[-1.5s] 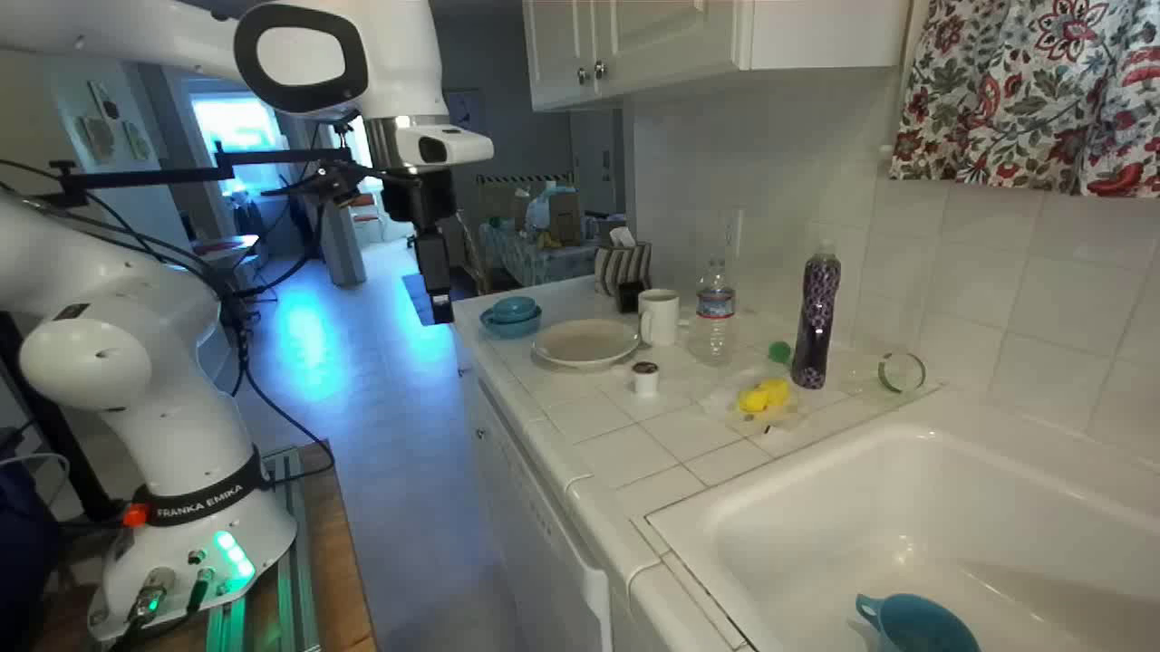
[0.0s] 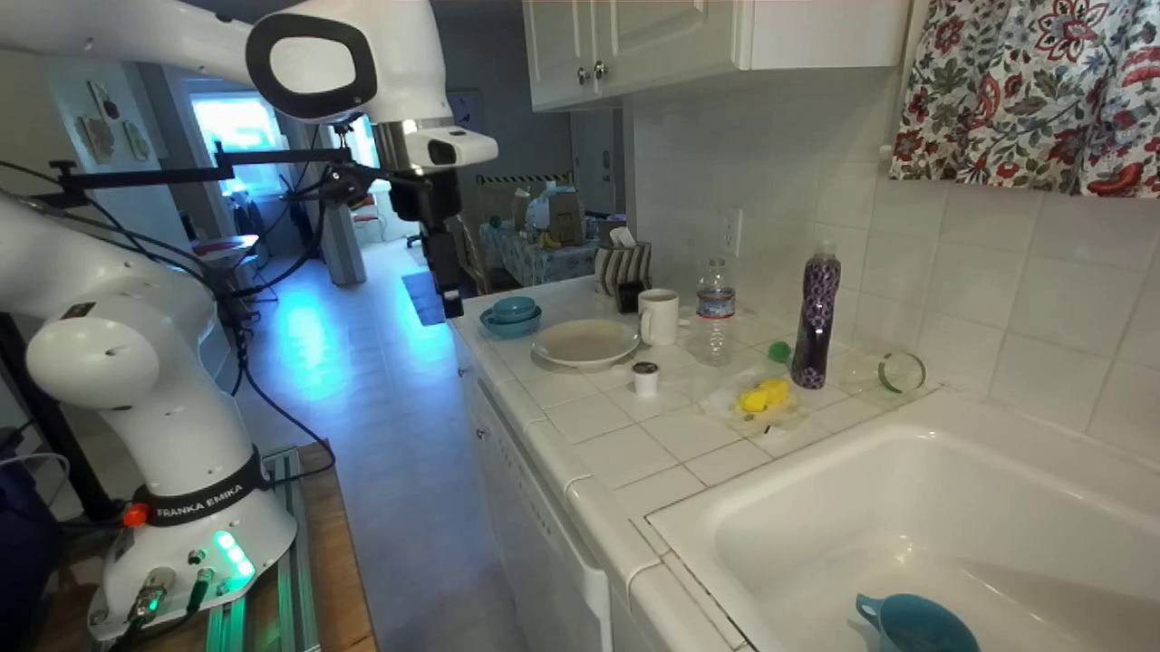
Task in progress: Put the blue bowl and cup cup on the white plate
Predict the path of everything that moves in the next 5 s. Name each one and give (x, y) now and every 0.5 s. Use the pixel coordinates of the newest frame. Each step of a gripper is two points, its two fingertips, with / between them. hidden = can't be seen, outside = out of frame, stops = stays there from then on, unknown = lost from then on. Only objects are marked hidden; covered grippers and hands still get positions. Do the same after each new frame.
gripper: (456, 316)/(448, 295) (488, 311)/(471, 286) (512, 327)/(491, 302) (528, 327)/(506, 305) (532, 326)/(509, 305) (531, 331)/(508, 310) (527, 339)/(505, 319) (529, 339)/(511, 323) (529, 333)/(518, 324) stops

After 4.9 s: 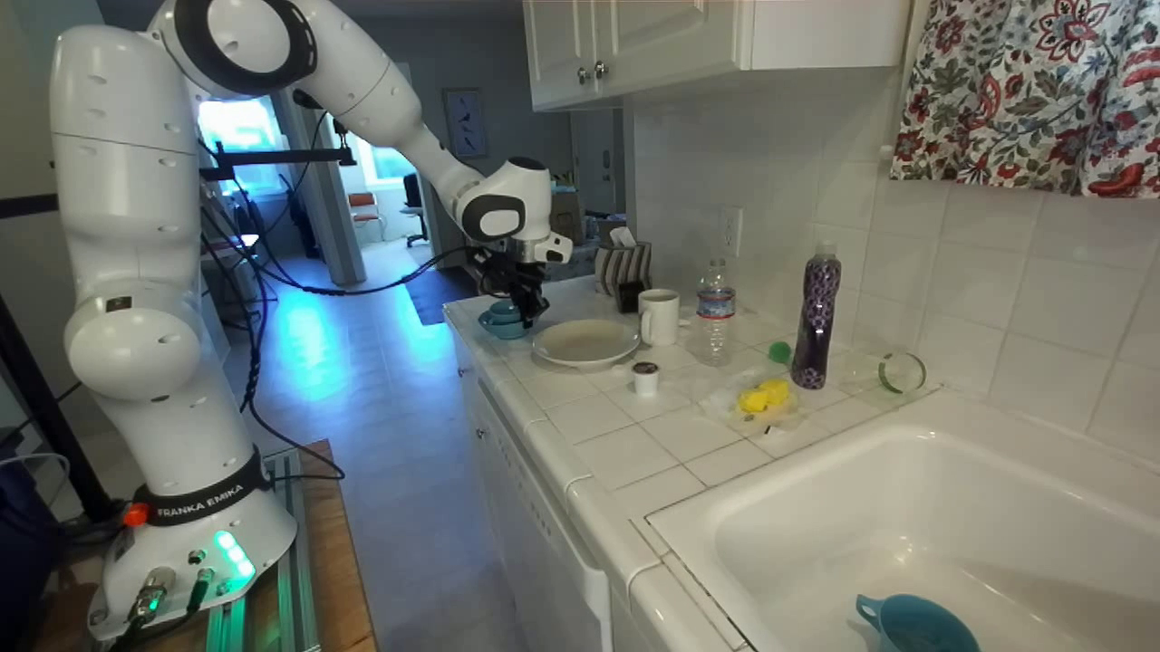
blue bowl: (507, 322) (517, 309) (532, 299) (558, 301) (572, 311) (583, 326) (588, 335) stops
blue cup: (509, 312) (518, 299) (533, 290) (558, 290) (574, 300) (585, 315) (590, 324) stops
gripper: (528, 327)/(527, 326) (534, 321)/(533, 320) (545, 305)/(544, 304) (571, 314)/(571, 313) (583, 325)/(583, 323) (585, 344)/(585, 342) (588, 352)/(588, 351) (588, 353)/(588, 352) (584, 352)/(585, 346) (584, 352)/(584, 329) (556, 325)/(551, 298)

